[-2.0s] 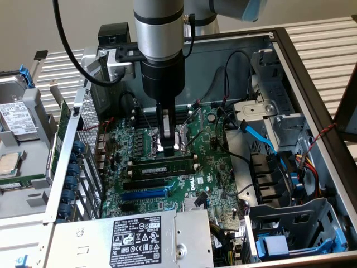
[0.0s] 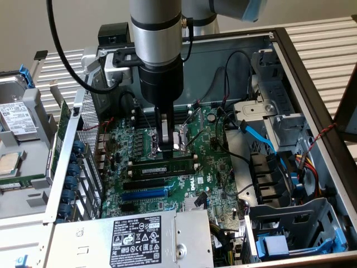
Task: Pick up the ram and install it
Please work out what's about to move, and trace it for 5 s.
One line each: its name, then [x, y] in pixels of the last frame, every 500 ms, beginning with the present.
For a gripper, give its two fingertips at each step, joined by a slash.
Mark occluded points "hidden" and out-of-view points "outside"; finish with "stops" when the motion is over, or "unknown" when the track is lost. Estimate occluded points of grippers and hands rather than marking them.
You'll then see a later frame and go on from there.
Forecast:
black robot gripper: [167, 159]/[167, 156] [167, 159]/[167, 157] [166, 160]/[166, 158] [166, 161]/[166, 158] [165, 161]/[165, 159] [165, 162]/[165, 160] [165, 163]/[165, 161] stops

